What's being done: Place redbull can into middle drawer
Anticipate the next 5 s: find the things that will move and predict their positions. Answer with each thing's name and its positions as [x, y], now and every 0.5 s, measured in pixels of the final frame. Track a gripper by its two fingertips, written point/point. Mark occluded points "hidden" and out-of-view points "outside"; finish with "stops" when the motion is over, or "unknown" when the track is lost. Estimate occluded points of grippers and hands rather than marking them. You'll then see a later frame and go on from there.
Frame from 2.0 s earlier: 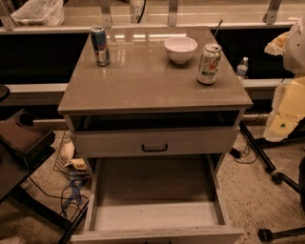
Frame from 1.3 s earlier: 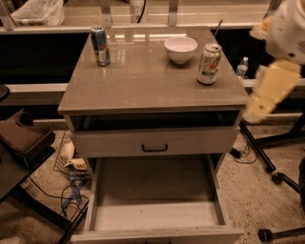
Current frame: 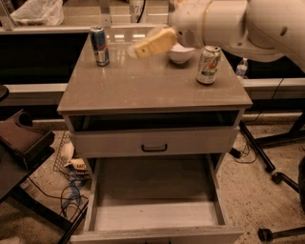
robot gripper: [131, 52]/[141, 41] [126, 50]/[135, 37] [112, 47]/[124, 34] [86, 47]/[106, 34] [71, 50]/[100, 34] [63, 50]/[93, 35] [74, 49]/[100, 33] [85, 51]/[104, 35] [91, 45]/[100, 39] stops

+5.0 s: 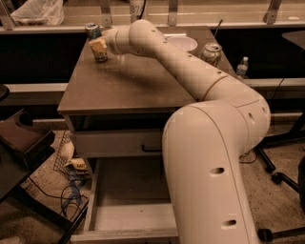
blue and silver redbull can: [96, 42] [96, 42] [95, 42] [94, 43] [92, 43] [92, 43] [92, 43] [90, 44] [82, 46] [80, 47] [80, 45]
robot gripper: [90, 44]/[99, 38] [89, 44]/[99, 38] [88, 45]/[98, 38] [85, 48]/[98, 38] [78, 58]/[100, 37] [70, 56]/[96, 36] [63, 55]/[92, 36] [66, 51]/[89, 38] [71, 46]/[84, 40] [69, 47]/[82, 40] [68, 46]/[81, 39]

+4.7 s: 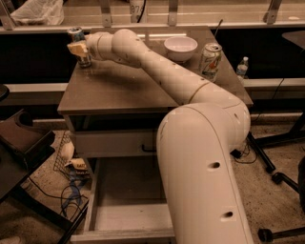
blue and silver redbull can: [80, 47] [80, 45] [94, 34] [116, 20] [137, 6] [144, 37] [152, 68] [156, 89] stops
robot gripper: [68, 47]/[81, 41] [68, 45]/[81, 39] [81, 33]/[96, 29] [101, 17]/[117, 14] [121, 1]/[139, 0] [129, 36]/[149, 33] [137, 71]/[158, 66] [143, 95]/[165, 88] stops

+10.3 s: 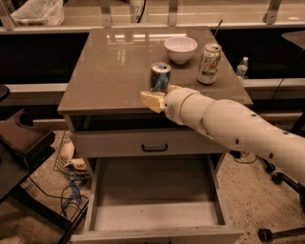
blue and silver redbull can: [159, 87] [156, 90] [156, 88] [157, 65] [157, 25] [158, 40] [158, 76] [170, 77] [173, 92] [170, 119] [167, 159]
robot gripper: [141, 95]/[168, 88] [131, 102]/[177, 85] [141, 94]/[165, 88] [142, 72]/[165, 64] [142, 35]/[166, 26] [143, 51]/[165, 39] [141, 90]/[162, 73] [153, 91]/[174, 75] [155, 105]/[176, 90] [153, 131]/[173, 117] [152, 170]/[169, 154]

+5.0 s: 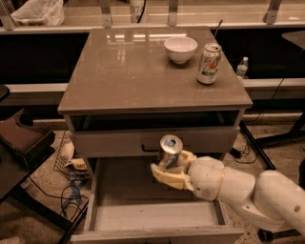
blue and silver redbull can: [167, 159] [172, 178] [173, 184] [156, 185] [141, 188] [127, 190] [122, 195] [121, 199] [120, 201] [119, 201] [117, 206]
robot gripper: [152, 170]/[169, 154] [159, 188]/[173, 173] [161, 194]/[173, 180] [144, 196]/[156, 181] [130, 198]/[140, 183] [118, 201]/[125, 186] [113, 205]/[121, 190] [113, 209]/[119, 193] [112, 211]/[118, 194] [112, 213]/[119, 191] [114, 226]/[121, 182]

